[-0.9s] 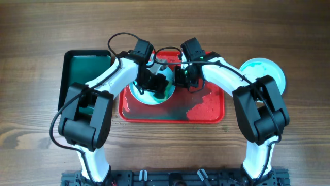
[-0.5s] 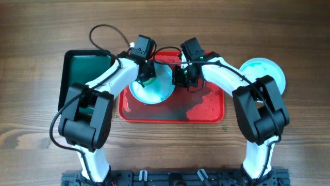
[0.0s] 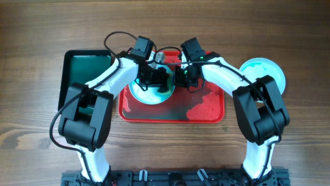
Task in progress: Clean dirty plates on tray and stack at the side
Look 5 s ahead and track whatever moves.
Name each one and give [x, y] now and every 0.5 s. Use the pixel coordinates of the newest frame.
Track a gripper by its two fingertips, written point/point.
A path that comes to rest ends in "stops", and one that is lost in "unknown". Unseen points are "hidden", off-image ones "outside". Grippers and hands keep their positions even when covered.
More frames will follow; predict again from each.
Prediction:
light blue plate: [152, 84] [151, 81] [151, 79] [152, 77] [167, 77] [183, 73] [193, 69] [196, 70] [219, 62] [240, 71] [261, 80]
green sponge: [167, 83] [137, 85] [139, 82] [140, 79] [132, 76] [128, 75] [128, 76] [127, 75] [127, 75] [112, 79] [98, 83]
robot's left gripper: [166, 84]/[166, 84] [134, 78]/[134, 78] [162, 82]/[162, 82] [133, 73]/[133, 73] [126, 58]/[126, 58] [124, 68]/[124, 68] [122, 68]/[122, 68] [122, 68]/[122, 68] [122, 68]/[122, 68] [122, 69]/[122, 69] [96, 75]/[96, 75]
robot's right gripper: [174, 83]/[174, 83] [173, 83]/[173, 83] [174, 82]/[174, 82] [173, 82]/[173, 82] [176, 83]/[176, 83] [212, 73]/[213, 73] [213, 71]/[213, 71] [193, 76]/[194, 76] [246, 62]/[246, 62] [292, 87]/[292, 87] [254, 61]/[270, 69]

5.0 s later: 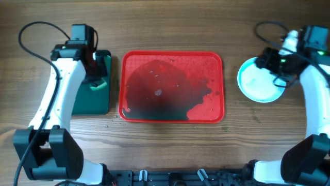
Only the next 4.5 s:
green sponge: [98, 83] [94, 83] [91, 82] stops
robot's left gripper: [96, 75]/[96, 75] [82, 81]/[97, 79] [61, 56]/[90, 51] [61, 56]/[90, 51] [61, 56]/[90, 51] [61, 56]/[90, 51] [59, 56]/[89, 51] [80, 85]/[108, 84] [89, 98]/[116, 98] [89, 98]/[116, 98]
robot's right gripper: [254, 61]/[270, 69] [220, 62]/[239, 65] [230, 53]/[258, 54] [252, 51]/[286, 52] [233, 89]/[263, 83] [229, 97]/[256, 92] stops

